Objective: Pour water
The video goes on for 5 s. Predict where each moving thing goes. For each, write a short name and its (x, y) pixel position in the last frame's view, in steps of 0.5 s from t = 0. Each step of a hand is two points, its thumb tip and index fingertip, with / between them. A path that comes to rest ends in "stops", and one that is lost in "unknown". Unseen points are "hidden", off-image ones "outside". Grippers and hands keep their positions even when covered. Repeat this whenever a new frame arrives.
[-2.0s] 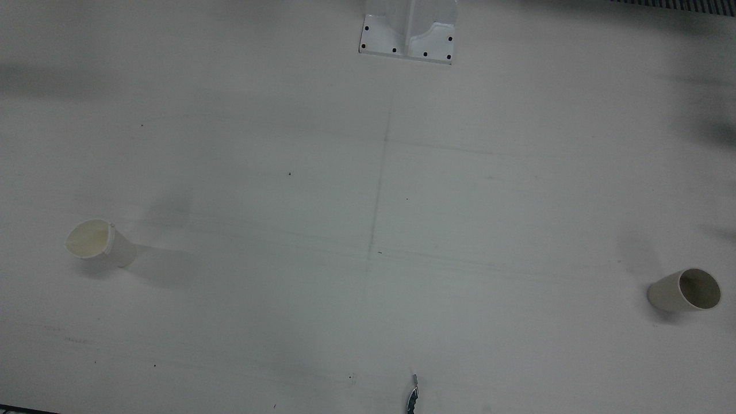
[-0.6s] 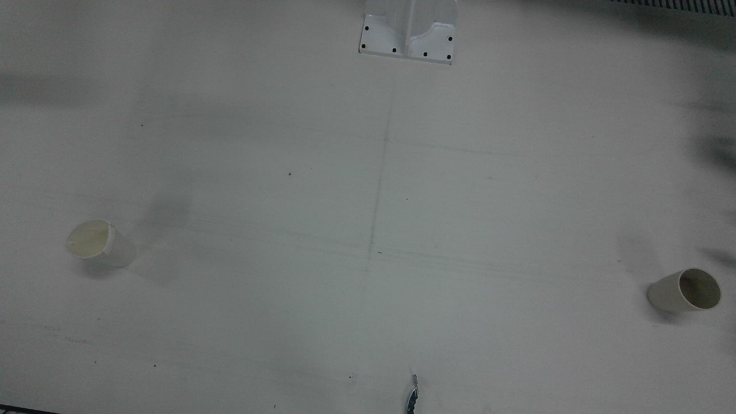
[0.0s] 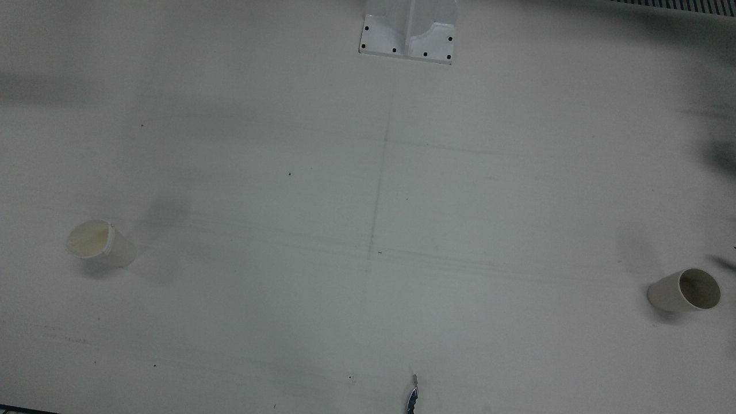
right robot hand: outside outside (710, 253)/(735, 350) (689, 247)/(731, 354) (673, 249)/(720, 356) (662, 258)/(704, 356) (659, 260)/(696, 352) (657, 262)/(689, 348) (658, 261)/(676, 310) (659, 260)/(677, 304) (659, 259)/(680, 302)

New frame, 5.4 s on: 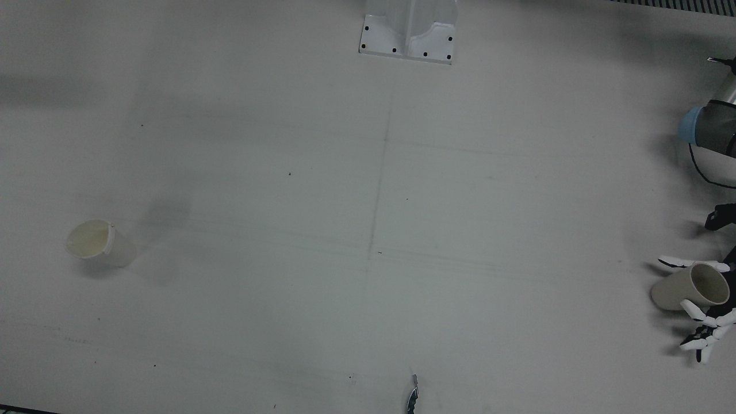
beige cup: (690, 287) (704, 281) (717, 275) (728, 270) (731, 271) (733, 271) (735, 271) (735, 271) (735, 271) (734, 270) (731, 261)
left robot hand: outside outside outside outside outside outside (95, 203)/(20, 279) (115, 214)/(45, 284) (132, 224)/(73, 288) (133, 230)/(107, 275) (124, 229)/(101, 267)
right robot hand: (660, 259)/(682, 301) (678, 255)/(699, 295) (696, 252)/(717, 288) (711, 250)/(730, 283) outside outside outside outside outside outside outside

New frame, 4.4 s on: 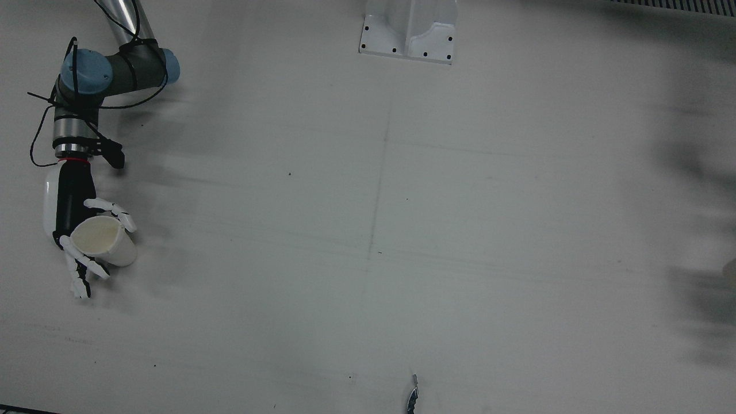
white paper cup: (103, 240) (94, 235) (84, 230) (74, 224) (72, 226) (71, 227) (73, 229) (77, 231) (80, 232) (77, 227) (73, 225)
beige cup: (735, 271) (731, 262) (728, 253) (725, 244) (727, 244) (729, 245) (731, 247) (733, 250) (735, 253) (735, 253) (696, 255)
left robot hand: (135, 230)/(108, 276) (125, 229)/(102, 268) (116, 228)/(96, 261) (107, 228)/(90, 253) (105, 228)/(90, 254) (103, 228)/(91, 255) (105, 229)/(93, 257) (109, 230)/(97, 260) (112, 231)/(100, 262) (110, 229)/(100, 254) (108, 229)/(99, 252)
right robot hand: outside outside outside (708, 224)/(719, 254) (711, 224)/(721, 254) (713, 223)/(724, 253) (719, 224)/(727, 255) (725, 226)/(732, 257) (731, 228)/(735, 260) (731, 228)/(735, 260) (687, 231)/(688, 262)

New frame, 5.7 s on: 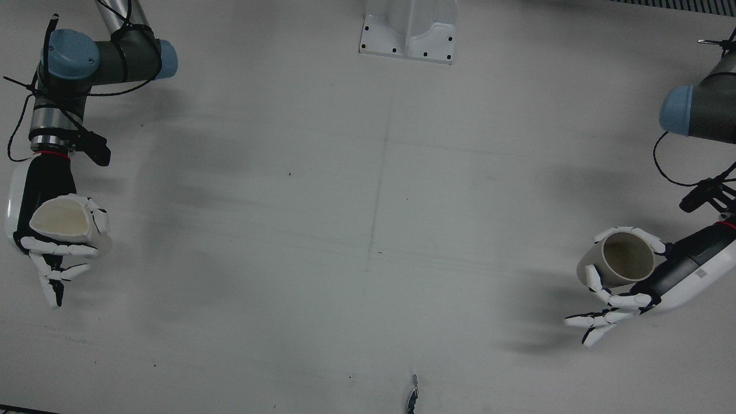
white paper cup: (68, 223) (86, 217) (124, 201) (196, 171) (263, 141) (314, 116) (283, 129) (240, 148) (199, 166) (188, 165) (176, 165)
beige cup: (615, 260) (516, 224) (441, 194) (409, 173) (385, 158) (380, 154) (399, 169) (421, 186) (450, 203) (547, 224) (645, 245)
left robot hand: (105, 229)/(97, 252) (124, 223)/(118, 246) (163, 208)/(159, 230) (232, 176)/(235, 197) (294, 145)/(303, 166) (333, 116)/(350, 140) (303, 136)/(313, 160) (264, 162)/(264, 187) (225, 186)/(216, 212) (188, 185)/(167, 223) (151, 183)/(118, 233)
right robot hand: (596, 239)/(589, 267) (515, 201)/(489, 229) (452, 170)/(415, 197) (423, 152)/(384, 175) (400, 137)/(360, 159) (397, 135)/(355, 156) (414, 147)/(373, 171) (435, 162)/(394, 188) (460, 177)/(421, 207) (545, 201)/(523, 230) (629, 225)/(626, 254)

